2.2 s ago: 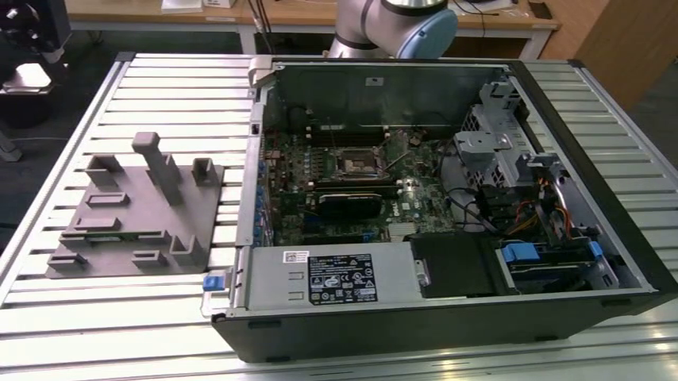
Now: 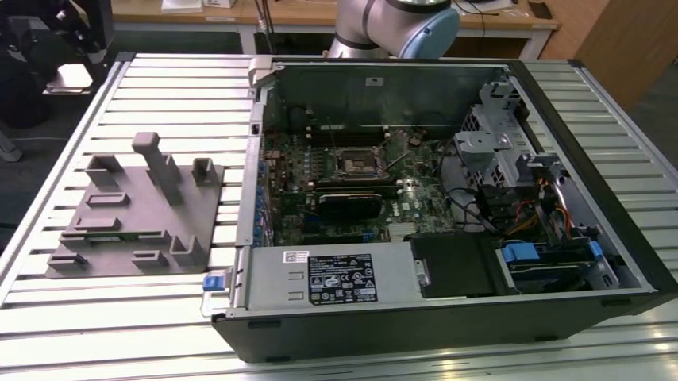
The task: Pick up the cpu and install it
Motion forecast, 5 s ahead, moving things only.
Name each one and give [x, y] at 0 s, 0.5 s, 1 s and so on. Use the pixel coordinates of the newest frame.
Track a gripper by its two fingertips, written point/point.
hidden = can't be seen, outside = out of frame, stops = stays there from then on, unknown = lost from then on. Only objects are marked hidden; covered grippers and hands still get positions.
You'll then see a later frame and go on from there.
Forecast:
silver square CPU chip: [71, 78] [82, 78] [92, 78] [102, 78] [111, 79] [120, 79] [129, 79] [136, 79] [141, 80] [146, 80] [153, 80]
gripper: [106, 89]/[64, 88] [115, 89]/[73, 88] [124, 89]/[82, 88] [137, 89]/[95, 88] [147, 89]/[105, 88] [155, 89]/[113, 88] [161, 90]/[120, 89] [165, 90]/[124, 89] [170, 90]/[129, 89] [175, 90]/[135, 89] [181, 91]/[141, 90]

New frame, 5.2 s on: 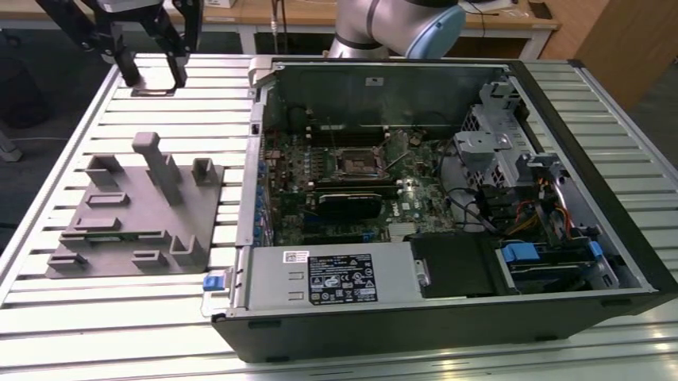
silver square CPU chip: [156, 80] [163, 81] [170, 81] [177, 81] [184, 81] [193, 81] [203, 81] [215, 81] [227, 81] [236, 82] [246, 83]
gripper: [184, 91]/[144, 90] [191, 91]/[151, 90] [198, 91]/[158, 90] [205, 91]/[165, 90] [211, 91]/[172, 91] [219, 92]/[179, 91] [230, 92]/[190, 91] [241, 92]/[202, 91] [252, 92]/[213, 91] [261, 93]/[222, 92] [269, 93]/[231, 92]

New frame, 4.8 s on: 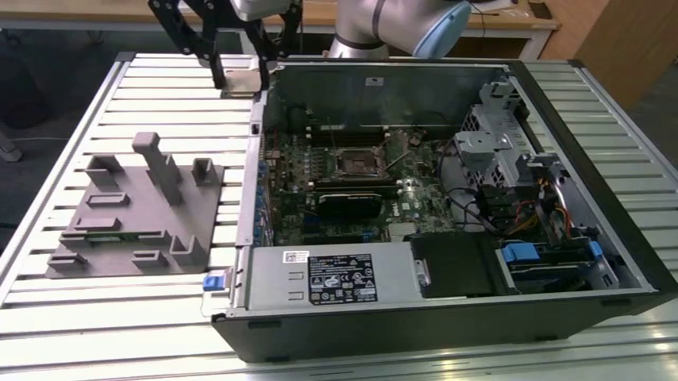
silver square CPU chip: [242, 83] [253, 84] [264, 84] [276, 83] [287, 83] [296, 83] [305, 83] [316, 83] [328, 83] [342, 83] [353, 83]
gripper: [266, 93]/[227, 92] [275, 93]/[238, 93] [286, 94]/[249, 93] [298, 93]/[261, 92] [306, 93]/[270, 92] [314, 92]/[278, 92] [323, 92]/[288, 92] [334, 92]/[299, 91] [347, 92]/[312, 91] [360, 92]/[325, 91] [372, 92]/[338, 91]

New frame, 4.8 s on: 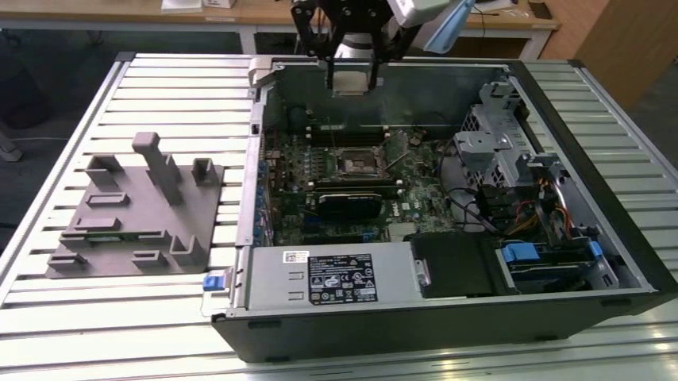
silver square CPU chip: [350, 83] [357, 83] [364, 83] stops
gripper: [367, 92]/[333, 91] [379, 91]/[345, 91] [384, 91]/[350, 91] stops

